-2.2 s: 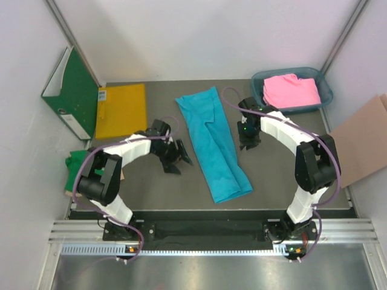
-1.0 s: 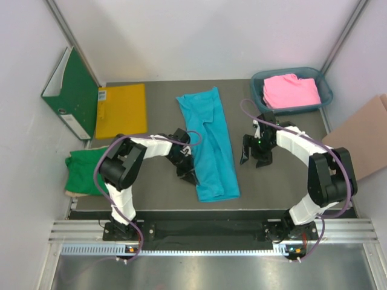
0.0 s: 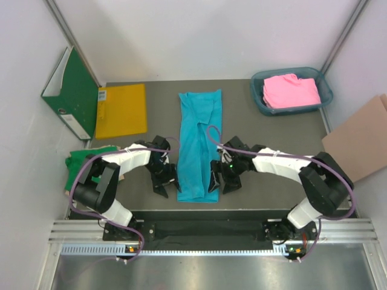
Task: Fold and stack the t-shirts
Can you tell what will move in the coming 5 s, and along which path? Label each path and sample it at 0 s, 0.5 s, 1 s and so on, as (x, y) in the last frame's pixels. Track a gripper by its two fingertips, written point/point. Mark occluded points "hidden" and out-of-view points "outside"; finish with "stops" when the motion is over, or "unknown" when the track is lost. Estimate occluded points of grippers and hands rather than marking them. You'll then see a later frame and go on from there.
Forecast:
turquoise t-shirt: (200, 145) (199, 144) (198, 145) (199, 135) (199, 127) stops
robot's left gripper: (168, 196)/(181, 191) (182, 196)/(182, 196) (175, 196)/(175, 196) (180, 169)/(180, 169) (184, 135)/(184, 135) (177, 129)/(193, 122) (170, 145)/(187, 138) (167, 149)/(184, 142) (166, 152)/(183, 145) (165, 154)/(183, 147) (165, 156)/(183, 150)
robot's right gripper: (209, 191)/(223, 192) (210, 195)/(211, 195) (215, 195)/(216, 195) (210, 177)/(210, 177) (216, 140)/(216, 140) (211, 131)/(228, 131) (213, 132)/(213, 132) (200, 143)/(200, 143) (199, 134)/(199, 134) (203, 127)/(203, 127) (203, 124)/(204, 124)

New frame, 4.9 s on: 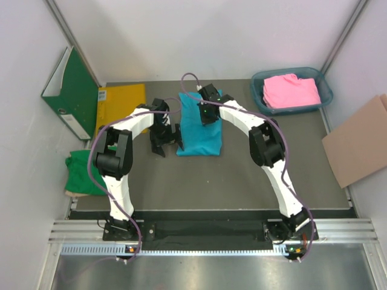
turquoise t-shirt: (200, 124) (200, 124) (200, 125) (200, 125) (198, 135) (196, 138) (194, 133) (192, 132) stops
robot's left gripper: (166, 156)/(183, 150) (165, 157)/(183, 151) (176, 154)/(187, 147) (183, 151)/(183, 151) (181, 163)/(181, 163) (180, 171)/(180, 171) (180, 133)/(180, 133) (177, 124)/(177, 124) (164, 125)/(178, 115) (160, 115)/(176, 106) (175, 117)/(175, 117)
robot's right gripper: (204, 124)/(204, 124) (208, 124)/(225, 122) (214, 148)/(228, 151) (214, 154)/(215, 154) (220, 162)/(220, 162) (221, 167)/(221, 167) (209, 127)/(209, 127) (207, 122)/(208, 122) (202, 112)/(215, 113) (206, 104)/(221, 105) (203, 127)/(203, 127)

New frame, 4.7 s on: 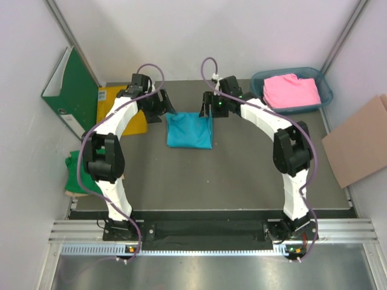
green t-shirt: (91, 172) (91, 172) (91, 172) (91, 172) (91, 172) (91, 172) (91, 172) (91, 171) (90, 169) (115, 154) (123, 154)
beige t-shirt: (94, 172) (94, 172) (94, 172) (94, 172) (94, 172) (94, 172) (94, 172) (94, 172) (93, 171) (114, 156) (121, 156)
robot's left gripper: (162, 120)/(176, 113) (185, 120)/(185, 120) (179, 118)/(179, 118) (172, 113)/(172, 113) (149, 109)/(161, 103) (123, 145)/(143, 140) (106, 171)/(125, 169) (97, 181)/(114, 180) (112, 178)/(114, 177) (139, 161)/(141, 161) (141, 163)/(143, 163)
robot's right gripper: (200, 116)/(211, 116) (201, 121)/(201, 121) (199, 124)/(199, 124) (201, 122)/(201, 122) (202, 122)/(202, 122) (198, 124)/(201, 123) (200, 140)/(203, 139) (199, 136)/(202, 136) (199, 136)/(203, 135) (200, 140)/(213, 137) (205, 135)/(221, 133)

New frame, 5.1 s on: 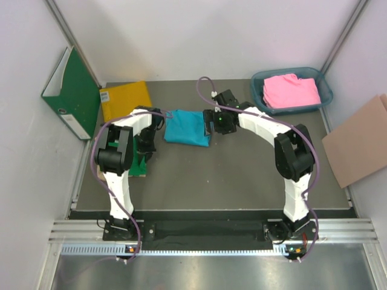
turquoise t-shirt: (188, 128) (188, 128) (188, 128) (188, 129) (197, 136) (207, 144) (208, 144) (208, 144) (209, 144) (210, 145) (189, 148)
green t-shirt: (123, 155) (127, 160) (131, 165) stops
beige t-shirt: (122, 156) (127, 161) (131, 165) stops
robot's left gripper: (142, 164)/(144, 164) (146, 169)/(148, 169) (149, 177)/(153, 176) (142, 179)/(162, 175) (148, 151)/(169, 145) (175, 154)/(191, 145) (177, 151)/(193, 144) (177, 141)/(193, 132) (183, 150)/(199, 142) (199, 150)/(199, 150) (180, 139)/(181, 139)
robot's right gripper: (206, 135)/(222, 133) (207, 133)/(223, 133) (205, 133)/(220, 134) (203, 132)/(203, 132) (216, 145)/(217, 145) (225, 146)/(226, 146) (226, 146)/(226, 146) (226, 146)/(226, 146) (226, 146)/(226, 146) (222, 146)/(227, 146) (218, 145)/(234, 144)

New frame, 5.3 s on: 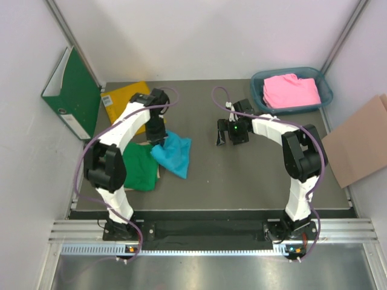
turquoise t-shirt: (172, 153) (150, 153) (139, 159) (132, 162) (129, 162) (128, 161) (128, 161) (128, 161) (128, 163) stops
robot's left gripper: (160, 149)/(161, 149) (140, 149)/(140, 149) (120, 163)/(121, 162) (119, 175)/(120, 174) (103, 173)/(123, 165) (97, 142)/(116, 129) (138, 153)/(138, 153) (123, 157)/(123, 157) (127, 170)/(127, 170) (129, 171)/(129, 171) (117, 158)/(118, 158)
robot's right gripper: (218, 145)/(234, 144) (218, 145)/(234, 144) (218, 145)/(233, 144) (217, 145)/(233, 144) (217, 145)/(232, 144) (217, 144)/(232, 144) (197, 137)/(212, 134) (159, 138)/(159, 138) (142, 144)/(142, 144) (143, 164)/(143, 164) (153, 160)/(153, 160)

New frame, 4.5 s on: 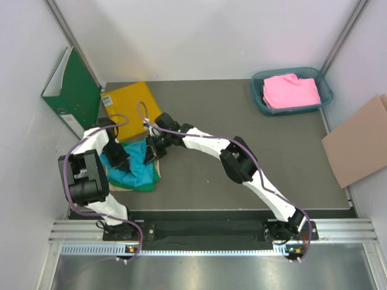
turquoise t-shirt: (128, 163) (131, 162) (131, 162) (131, 162) (131, 162) (131, 161) (131, 160) (131, 160) (130, 160) (129, 160) (107, 164)
green t-shirt: (132, 167) (132, 167) (132, 167) (132, 167) (132, 167) (132, 167) (132, 167) (132, 167) (132, 167) (131, 167) (109, 171)
beige t-shirt: (132, 167) (132, 167) (132, 167) (132, 167) (132, 167) (132, 167) (132, 167) (132, 167) (132, 167) (131, 167) (110, 171)
robot's left gripper: (129, 171)/(129, 171) (117, 156)/(118, 155) (125, 146)/(142, 135) (152, 149)/(152, 149) (152, 149)/(152, 149) (157, 155)/(157, 155) (151, 145)/(151, 145) (166, 139)/(166, 139) (164, 166)/(164, 166) (160, 172)/(160, 172) (136, 176)/(136, 176)
robot's right gripper: (143, 165)/(144, 165) (154, 160)/(154, 160) (176, 140)/(176, 140) (215, 131)/(216, 131) (220, 132)/(220, 132) (221, 133)/(222, 133) (220, 133)/(221, 133) (219, 133)/(222, 133) (218, 133)/(225, 133) (217, 136)/(232, 136) (216, 135)/(233, 135)

